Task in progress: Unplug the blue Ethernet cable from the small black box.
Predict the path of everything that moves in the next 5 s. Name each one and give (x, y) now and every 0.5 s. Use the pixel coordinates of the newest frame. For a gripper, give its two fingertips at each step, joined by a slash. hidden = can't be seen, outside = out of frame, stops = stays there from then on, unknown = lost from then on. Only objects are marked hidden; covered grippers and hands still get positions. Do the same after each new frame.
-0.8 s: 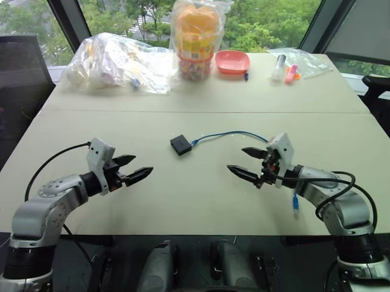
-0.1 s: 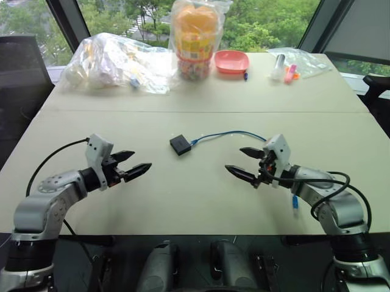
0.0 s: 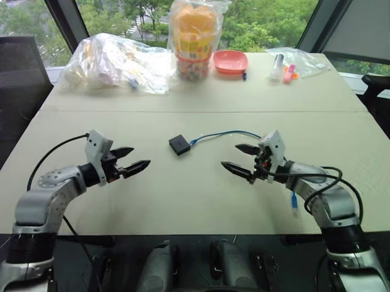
small black box: (180, 145) (175, 146) (174, 143) (180, 122) (185, 110) (184, 109) (183, 111) (185, 114) (184, 110) (184, 107) (180, 109)
blue Ethernet cable: (264, 142) (259, 142) (256, 152) (261, 143) (264, 137) (266, 139) (270, 140) (274, 139) (273, 136) (272, 134) (276, 130)
left gripper: (134, 148)/(151, 161) (131, 139)/(143, 156) (127, 149)/(143, 164) (163, 122)/(170, 130) (186, 106)/(186, 110) (185, 105)/(185, 108) (186, 105)/(185, 109) (190, 108)/(188, 112) (190, 102)/(188, 106) (190, 99)/(188, 103) (186, 101)/(184, 105)
right gripper: (235, 146)/(221, 162) (199, 127)/(189, 144) (185, 147)/(184, 151) (194, 127)/(193, 127) (199, 116)/(199, 113) (206, 120)/(200, 120) (207, 121)/(199, 123) (200, 118)/(193, 117) (201, 113)/(196, 112) (200, 111)/(197, 109) (204, 108)/(202, 107)

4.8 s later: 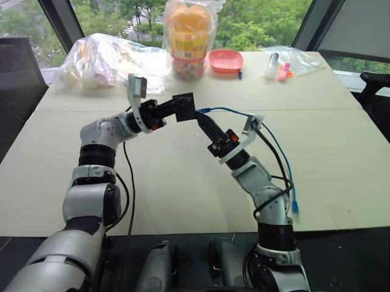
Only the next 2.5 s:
small black box: (184, 107) (174, 111) (164, 116) (166, 115) (176, 123) (186, 130)
blue Ethernet cable: (272, 134) (283, 124) (295, 113) (304, 110) (293, 140) (289, 137)
left gripper: (190, 99)/(188, 103) (179, 104)/(178, 108) (167, 109)/(167, 113) (168, 109)/(170, 114) (179, 118)/(181, 123) (189, 125)/(192, 130)
right gripper: (198, 112)/(196, 111) (214, 103)/(212, 101) (230, 93)/(228, 91) (230, 92)/(226, 94) (221, 125)/(213, 131) (220, 134)/(204, 146)

